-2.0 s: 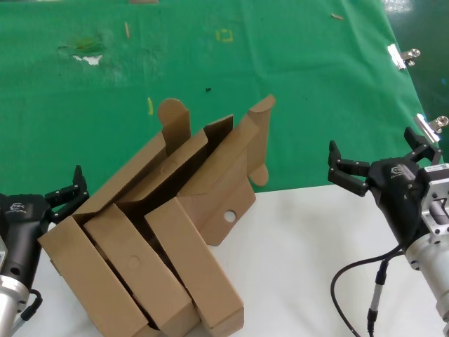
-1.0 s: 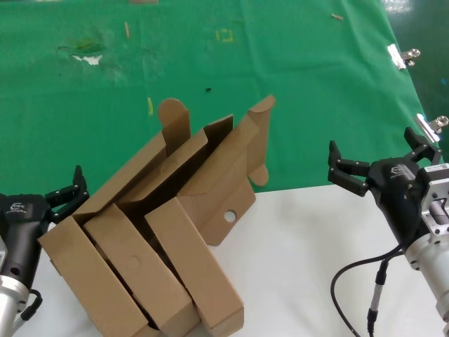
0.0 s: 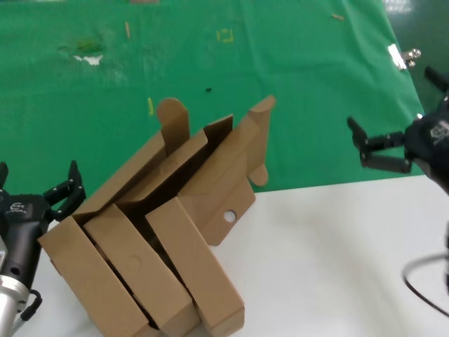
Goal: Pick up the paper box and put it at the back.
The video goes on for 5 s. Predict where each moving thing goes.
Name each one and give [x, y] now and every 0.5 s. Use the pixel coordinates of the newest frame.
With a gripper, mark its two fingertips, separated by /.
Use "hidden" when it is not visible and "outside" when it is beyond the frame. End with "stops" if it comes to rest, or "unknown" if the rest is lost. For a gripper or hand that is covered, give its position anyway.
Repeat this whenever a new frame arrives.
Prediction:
brown cardboard box with open lid: [209, 219] [209, 219] [209, 219] [209, 219] [214, 215] [237, 202] [321, 160] [384, 95] [343, 88] [330, 91] [317, 94]
robot's left gripper: [2, 170]/[71, 168] [19, 164]/[58, 163] [31, 161]/[48, 161] [37, 161]/[42, 161] stops
robot's right gripper: [352, 123]/[428, 73] [342, 301]/[359, 210] outside/[295, 268] outside/[259, 294] outside/[237, 316] [234, 327]/[233, 317] [291, 278]/[291, 274] [343, 184]/[345, 180] [326, 188]/[326, 184] [382, 138]/[382, 134] [340, 171]/[340, 168]

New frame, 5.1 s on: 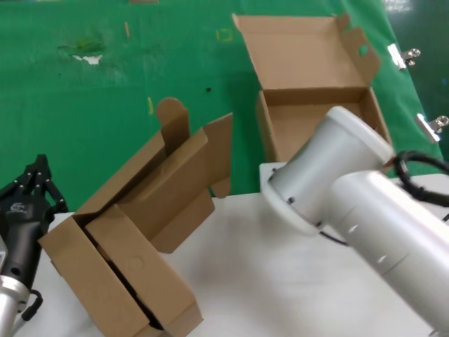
brown cardboard box with open lid: [314, 94] [315, 95] [315, 96] [309, 106] [305, 113] stops
robot's left gripper: [37, 161]/[42, 161] [37, 161]/[42, 161] [37, 161]/[42, 161] [37, 161]/[42, 161] [37, 161]/[42, 161] [37, 161]/[42, 161] [37, 161]/[42, 161] [37, 161]/[42, 161] [37, 161]/[42, 161] [33, 161]/[46, 161] [23, 163]/[55, 162]
robot's right gripper: [334, 179]/[333, 175] [323, 186]/[324, 183] [328, 182]/[328, 179] [323, 179]/[323, 173] [300, 188]/[301, 166] [276, 188]/[281, 143] [261, 189]/[265, 132] [280, 170]/[302, 103] [309, 130]/[359, 63] [261, 149]/[306, 83] [235, 153]/[286, 90]

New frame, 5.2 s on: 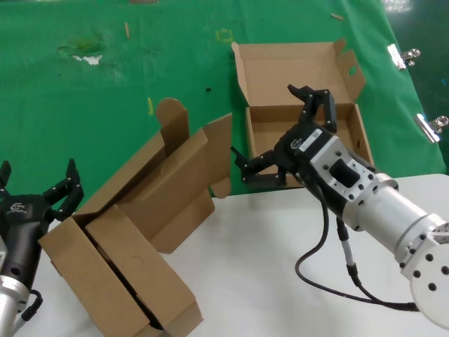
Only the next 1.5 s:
robot's left gripper: [15, 165]/[61, 164] [0, 170]/[72, 168] outside/[76, 171] outside/[76, 171]
robot's right gripper: [234, 150]/[289, 90] [258, 138]/[325, 93] [311, 138]/[384, 117] [332, 144]/[405, 130]

